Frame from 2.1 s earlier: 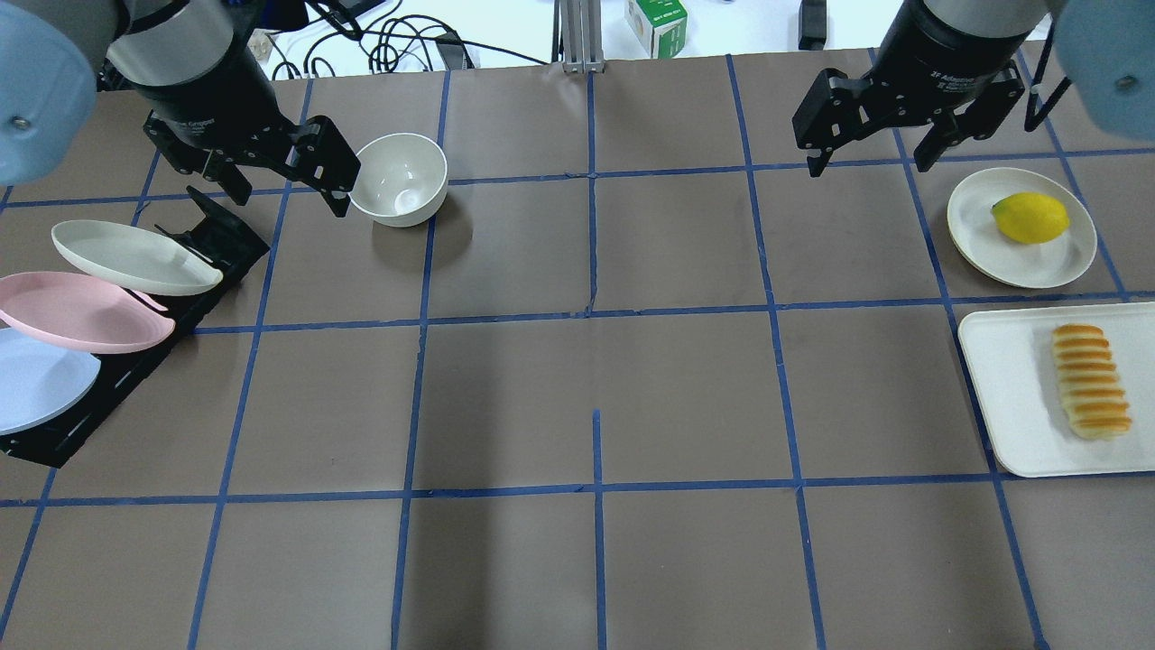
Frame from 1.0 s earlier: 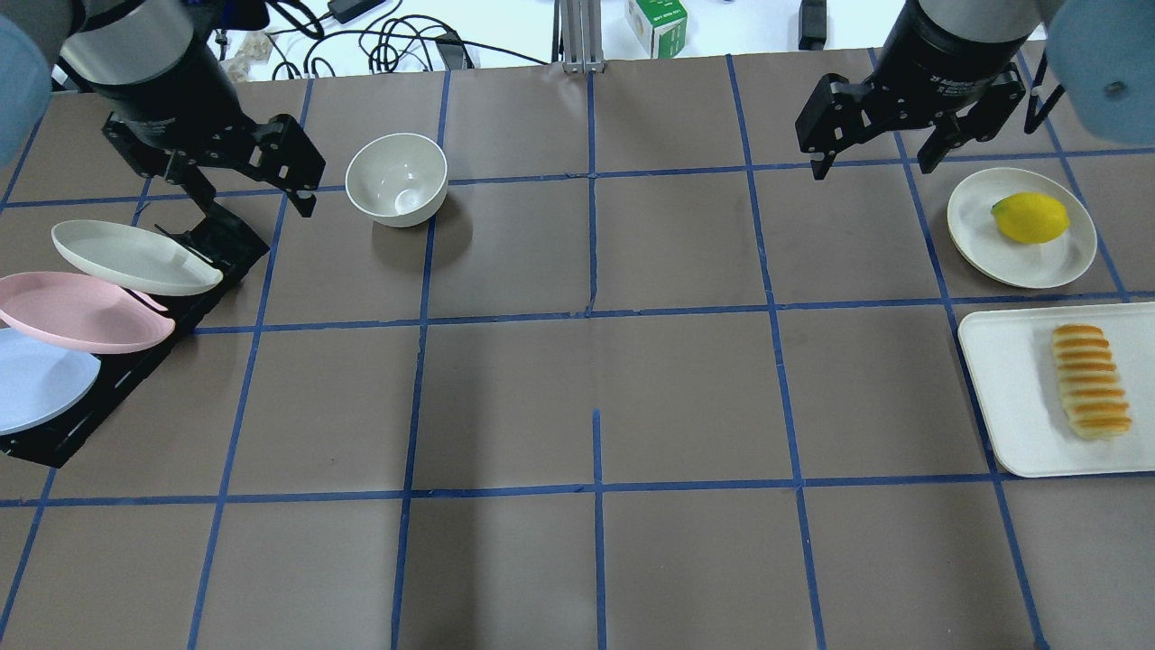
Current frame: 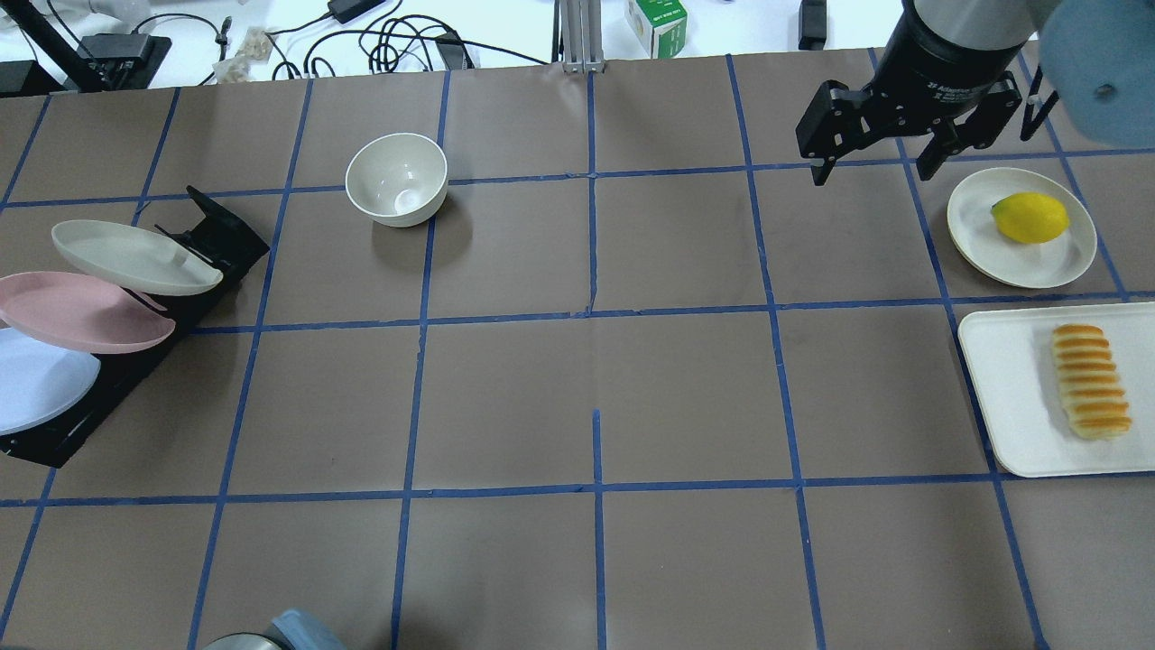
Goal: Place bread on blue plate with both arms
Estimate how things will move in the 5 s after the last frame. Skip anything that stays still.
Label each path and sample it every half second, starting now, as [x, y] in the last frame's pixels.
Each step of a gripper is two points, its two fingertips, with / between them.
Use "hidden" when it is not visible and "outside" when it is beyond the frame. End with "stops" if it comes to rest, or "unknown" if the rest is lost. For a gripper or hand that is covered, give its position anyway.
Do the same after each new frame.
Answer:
blue plate: [14, 379] [14, 379] [14, 379] [14, 379] [14, 379] [14, 379] [9, 382] [3, 385] [0, 375] [54, 339] [188, 284]
ridged golden bread: [1090, 381] [1090, 381] [1090, 381] [1090, 381] [1090, 381] [1090, 381] [1090, 381] [1090, 381] [1090, 381] [1092, 373] [1098, 353]
robot's right gripper: [820, 178]/[916, 174] [898, 184]/[993, 189] [1007, 219]/[1103, 222] [1071, 243]/outside [1099, 271]/outside [1086, 314]/outside [1042, 361]/[1117, 372] [1041, 369]/[1116, 378] [1054, 375]/[1131, 382] [1056, 386]/[1129, 394] [1075, 390]/[1102, 393]

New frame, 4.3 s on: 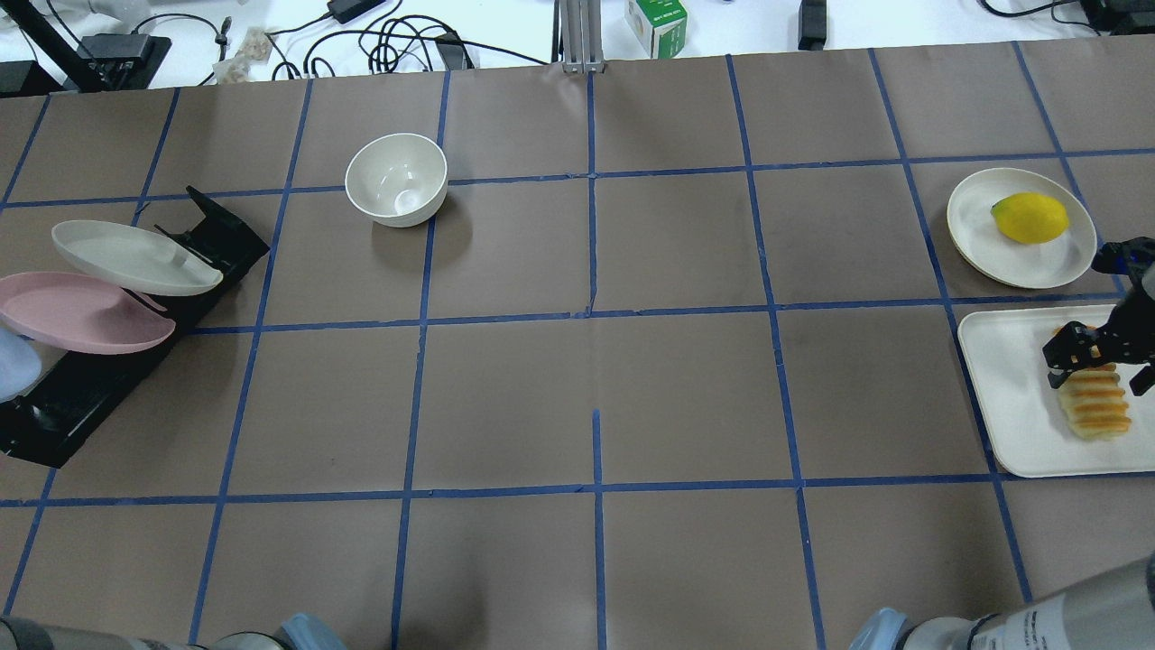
blue plate: [0, 361] [133, 306] [267, 252] [400, 201] [517, 228] [570, 311] [568, 323] stops
ridged golden bread: [1090, 381] [1096, 361] [1102, 341] [1097, 313] [1015, 277] [934, 253] [835, 255] [737, 266] [641, 291] [577, 302] [573, 316]
robot's left gripper: outside outside [123, 282]/[123, 282] [321, 222]/[321, 222] [453, 252]/[453, 252] [503, 326]/[503, 326] [496, 337]/[523, 321] [386, 289]/[446, 254] [282, 249]/[349, 219] [234, 241]/[315, 217] [260, 233]/[349, 217]
robot's right gripper: [1056, 382]/[1132, 390] [1060, 389]/[1117, 396] [1092, 370]/[1106, 372] [1090, 326]/[1104, 327] [1010, 287]/[1020, 287] [929, 266]/[939, 266] [830, 266]/[841, 266] [734, 278]/[744, 277] [633, 303]/[642, 303] [574, 306]/[583, 306] [571, 319]/[580, 319]

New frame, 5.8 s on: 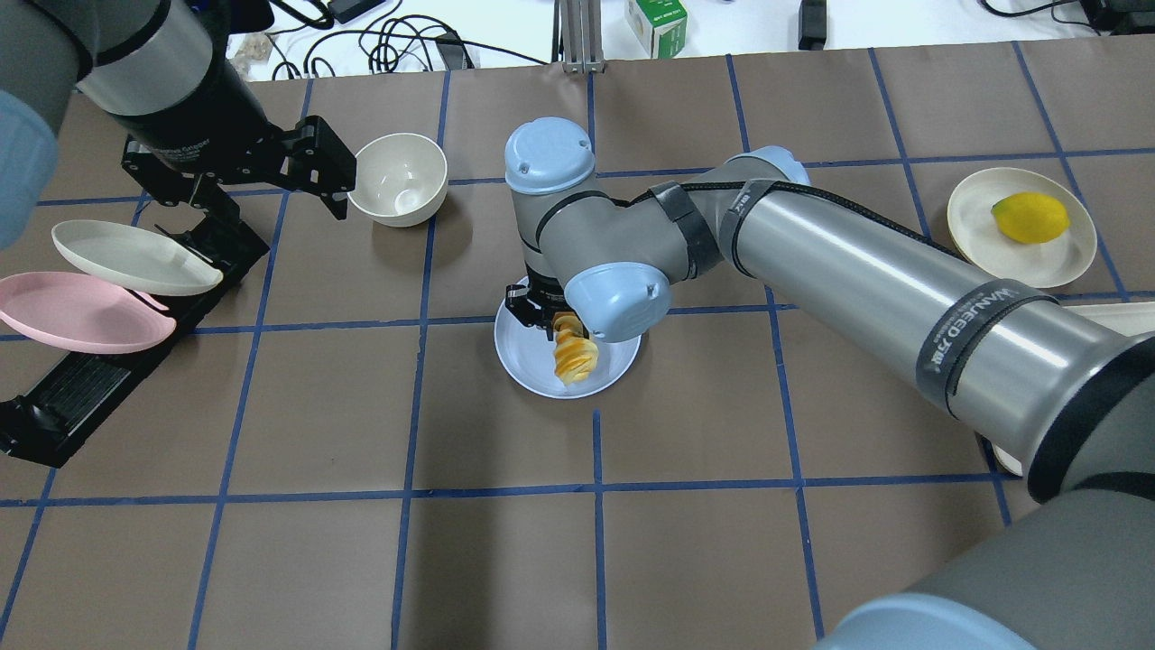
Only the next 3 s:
robot's left gripper: [241, 219]/[340, 212] [248, 226]/[344, 230] [249, 219]/[345, 222] [224, 208]/[324, 210] [252, 181]/[345, 184] [270, 207]/[359, 210] [267, 205]/[357, 209]
robot's right gripper: [553, 335]/[583, 335] [534, 317]/[600, 317] [583, 247]/[657, 241] [729, 206]/[817, 202] [794, 198]/[890, 200] [825, 195]/[924, 202] [821, 194]/[921, 200]

